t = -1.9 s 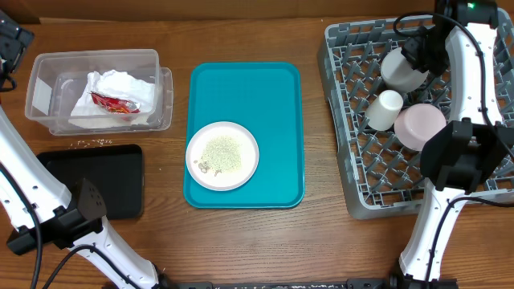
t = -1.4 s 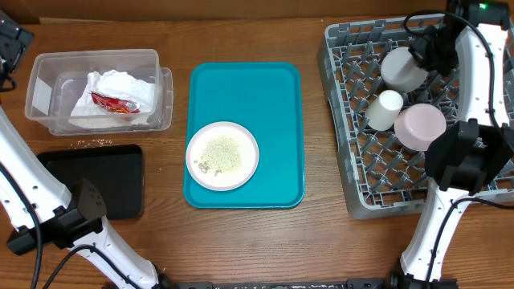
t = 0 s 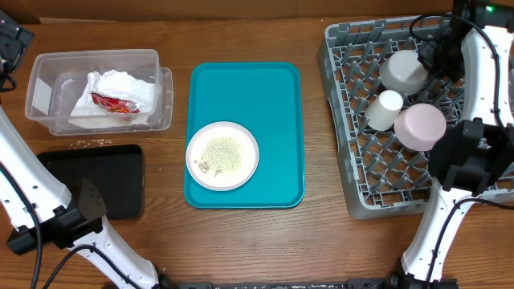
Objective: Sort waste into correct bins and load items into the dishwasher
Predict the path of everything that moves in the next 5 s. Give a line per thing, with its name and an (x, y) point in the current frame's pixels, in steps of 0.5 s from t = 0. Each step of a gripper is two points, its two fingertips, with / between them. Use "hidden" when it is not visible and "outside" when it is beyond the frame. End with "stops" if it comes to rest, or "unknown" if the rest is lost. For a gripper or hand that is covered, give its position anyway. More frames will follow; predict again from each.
robot's left gripper: outside/(20, 42) outside/(20, 42) outside/(20, 42) outside/(20, 42) outside/(20, 42) outside/(22, 41) (72, 60)/(99, 21) (184, 74)/(223, 55) (246, 104)/(282, 99) (244, 124)/(279, 120) (254, 128)/(273, 128)
robot's right gripper: (430, 74)/(430, 74) (382, 47)/(400, 58) (307, 52)/(346, 67) (291, 58)/(330, 70) (322, 52)/(361, 67) (421, 55)/(453, 83) (438, 51)/(468, 82) stops

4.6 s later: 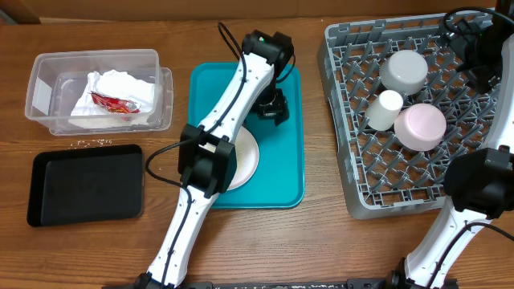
pale pink plate: (222, 156) (222, 156) (222, 156) (222, 156) (222, 156) (222, 156) (222, 156) (223, 157) (224, 164) (219, 165) (212, 153)
robot's left gripper: (251, 127)/(274, 125) (253, 128)/(274, 127) (221, 134)/(258, 133) (239, 133)/(270, 121) (241, 140)/(262, 132) (243, 145)/(262, 138) (246, 154)/(264, 147) (250, 156)/(266, 149) (258, 158)/(259, 158) (254, 150)/(254, 150) (245, 146)/(245, 146)

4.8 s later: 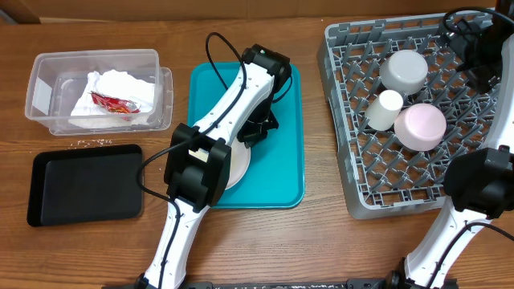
pale pink plate: (214, 157) (209, 148) (183, 144) (144, 144) (104, 144) (86, 147) (80, 150) (83, 150) (86, 150) (92, 151) (99, 153)
pile of rice grains: (213, 157) (208, 148) (182, 145) (143, 146) (104, 147) (92, 158) (89, 167) (92, 169) (94, 171) (96, 179) (97, 189)
robot's left gripper: (248, 147)/(248, 147) (244, 145)/(244, 145) (220, 118)/(220, 118) (173, 110)/(173, 110) (129, 111)/(129, 111) (107, 115)/(107, 114) (89, 120)/(90, 120) (93, 120)/(94, 120) (95, 114)/(95, 113) (82, 117)/(82, 117) (92, 121)/(92, 121)

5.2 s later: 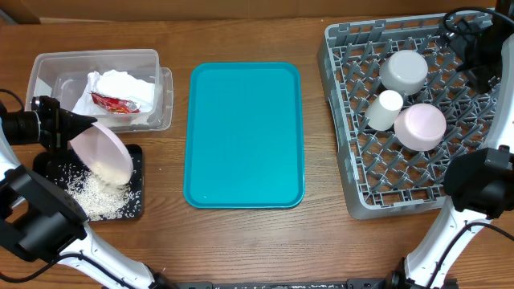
pale pink plate: (101, 153) (92, 156) (84, 158) (84, 153) (86, 153) (106, 149) (154, 135) (191, 131) (219, 135) (247, 139) (253, 140)
robot's left gripper: (97, 121)/(97, 121) (77, 125)/(77, 125) (68, 128)/(68, 128) (66, 125)/(66, 125) (67, 125)/(67, 125) (82, 115)/(82, 114) (158, 100)/(158, 100) (250, 105)/(250, 105) (271, 131)/(290, 129) (229, 102)/(262, 99) (100, 79)/(139, 52)

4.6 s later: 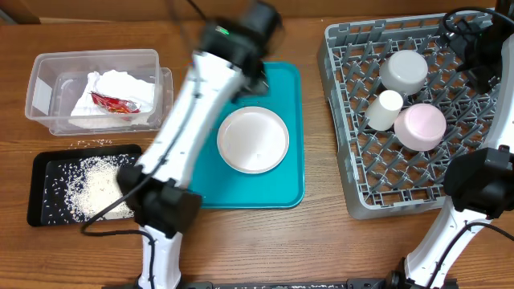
pale pink plate: (253, 140) (253, 140) (253, 140) (253, 140) (253, 140) (253, 140) (253, 140) (250, 140) (255, 119) (308, 54) (374, 21)
robot's left gripper: (207, 89)/(241, 82) (85, 82)/(123, 54) (66, 86)/(102, 55) stops
robot's right gripper: (438, 51)/(468, 82) (438, 46)/(467, 78) (370, 44)/(400, 72) (256, 75)/(296, 78) (260, 86)/(297, 87) (266, 109)/(297, 108) (266, 133)/(292, 129) (273, 138)/(286, 136) (283, 125)/(283, 124) (350, 50)/(350, 50) (431, 28)/(431, 28)

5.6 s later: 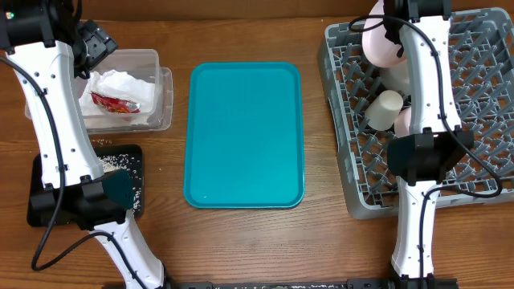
pale pink plate: (383, 32) (379, 41) (376, 50) stops
robot's right gripper: (424, 42)/(425, 42) (407, 45)/(409, 46) (366, 51)/(393, 58) (356, 25)/(404, 39) (347, 100)/(394, 107) (373, 150)/(422, 156) (383, 166)/(431, 170) (381, 169)/(429, 173) (349, 154)/(391, 140) (340, 172)/(379, 154) (350, 171)/(391, 155)

